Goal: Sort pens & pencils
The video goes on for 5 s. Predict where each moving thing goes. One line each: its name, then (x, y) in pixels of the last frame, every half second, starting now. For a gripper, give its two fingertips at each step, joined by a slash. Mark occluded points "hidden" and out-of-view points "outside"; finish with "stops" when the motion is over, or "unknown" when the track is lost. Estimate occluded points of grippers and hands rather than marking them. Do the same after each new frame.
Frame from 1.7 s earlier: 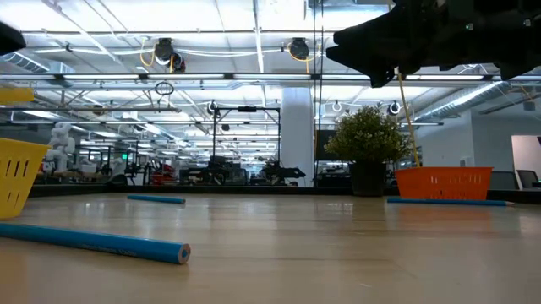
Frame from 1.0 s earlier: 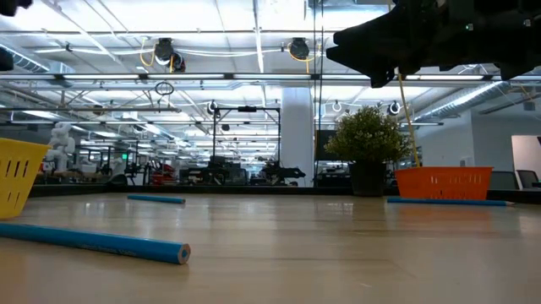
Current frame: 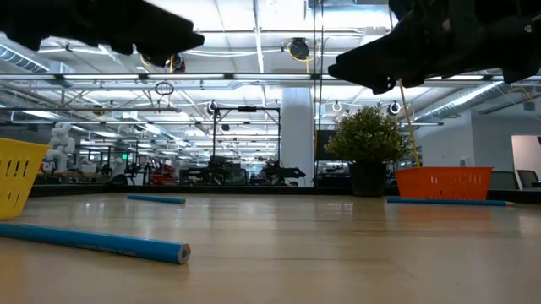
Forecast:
yellow pen: hidden hidden hidden hidden hidden hidden hidden hidden (369, 36) (318, 30) (300, 31)
robot's left gripper: (203, 37)/(192, 25) (199, 43)/(187, 29) (199, 46)/(189, 34) (199, 48)/(189, 37) (199, 51)/(188, 40) (198, 52)/(188, 42) (198, 52)/(188, 42) (199, 51)/(189, 41) (203, 43)/(197, 35) (203, 42)/(198, 32) (231, 29)/(228, 14)
robot's right gripper: (339, 61)/(332, 69) (338, 54)/(332, 67) (537, 54)/(479, 78) outside outside outside outside outside (346, 52)/(345, 53) (324, 55)/(323, 56) (299, 46)/(299, 48)

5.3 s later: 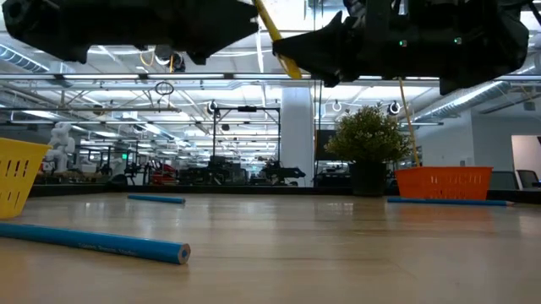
yellow pen: (274, 32) (274, 35) (274, 37) (260, 42) (198, 20) (170, 38) (109, 45) (51, 46) hidden hidden hidden
robot's left gripper: (257, 23)/(256, 9) (269, 5)/outside (268, 7)/(269, 3) (263, 17)/(264, 15) outside (172, 20)/(171, 19) (173, 23)/(172, 20) (42, 7)/(34, 1) outside outside (141, 106)/(131, 107)
robot's right gripper: (279, 49)/(279, 50) (279, 52)/(279, 54) (279, 53)/(279, 54) (280, 46)/(280, 57) (314, 20)/(308, 38) (329, 2)/(321, 19) (329, 4)/(321, 22) (329, 8)/(321, 26) stops

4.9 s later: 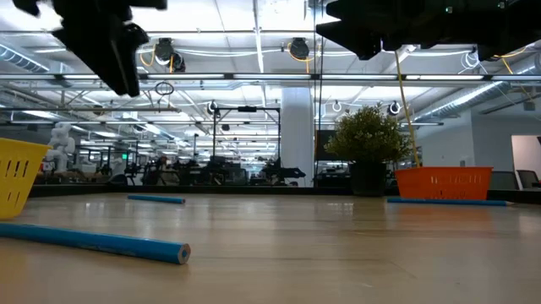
blue pencil: (156, 199) (156, 199) (156, 199) (155, 199) (155, 199) (169, 188) (177, 186) (194, 163) (226, 80) (225, 25) (213, 13)
robot's left gripper: (137, 96)/(125, 95) (129, 147)/(120, 153) (133, 181)/(123, 187) (132, 191)/(121, 196) (129, 198)/(120, 200) (121, 201)/(120, 201) (129, 189)/(129, 189) (145, 176)/(145, 176) (187, 110)/(187, 110) (219, 49)/(219, 49) (203, 58)/(203, 58)

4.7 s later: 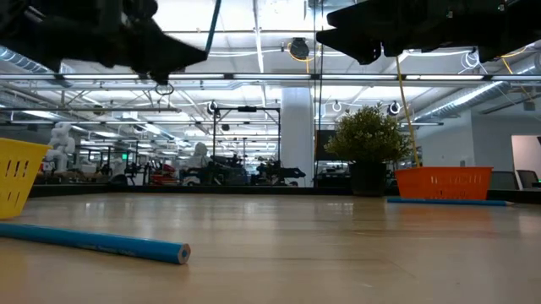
blue pencil: (216, 15) (211, 12) (207, 8) (241, 12) (289, 20) (304, 32) (334, 50) (358, 64) hidden hidden hidden
robot's left gripper: (206, 55)/(206, 55) (203, 54)/(203, 54) (201, 43)/(201, 43) (232, 52)/(232, 52) (276, 66)/(276, 66) (274, 72)/(274, 72) (228, 51)/(225, 39) (189, 29)/(183, 14) stops
robot's right gripper: (330, 20)/(321, 36) (330, 20)/(321, 36) (326, 23)/(319, 43) (291, 35)/(292, 53) (286, 26)/(288, 48) (289, 28)/(289, 30) (310, 46)/(310, 47) (365, 81)/(366, 81) (414, 126)/(414, 125) (437, 155)/(438, 154) (434, 162)/(442, 159)

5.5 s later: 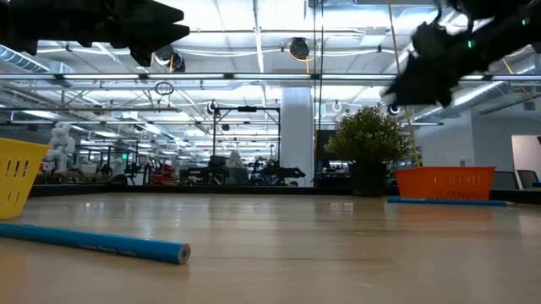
robot's left gripper: (189, 29)/(183, 15) (189, 40)/(182, 27) (203, 47)/(184, 30) (228, 61)/(212, 50) (228, 61)/(211, 50) (227, 61)/(211, 49) (228, 61)/(212, 50) (229, 62)/(215, 52) (232, 57)/(218, 47) stops
robot's right gripper: (381, 85)/(387, 95) (390, 9)/(381, 26) (391, 5)/(382, 23) (390, 11)/(381, 28) stops

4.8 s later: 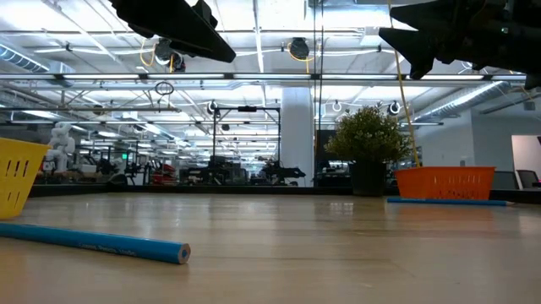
robot's left gripper: (232, 58)/(218, 47) (232, 57)/(218, 47) (232, 57)/(218, 47) (232, 57)/(218, 47) (232, 57)/(218, 46) (251, 26)/(240, 9) (246, 31)/(242, 17) (196, 6)/outside (195, 20)/(188, 3) stops
robot's right gripper: (389, 13)/(380, 31) (389, 15)/(380, 33) (389, 16)/(380, 33) (389, 16)/(380, 34) (389, 16)/(380, 34) (389, 16)/(380, 33) (388, 17)/(380, 34) (388, 19)/(379, 36) (388, 19)/(379, 36) (372, 113)/(374, 118) (379, 166)/(382, 163)

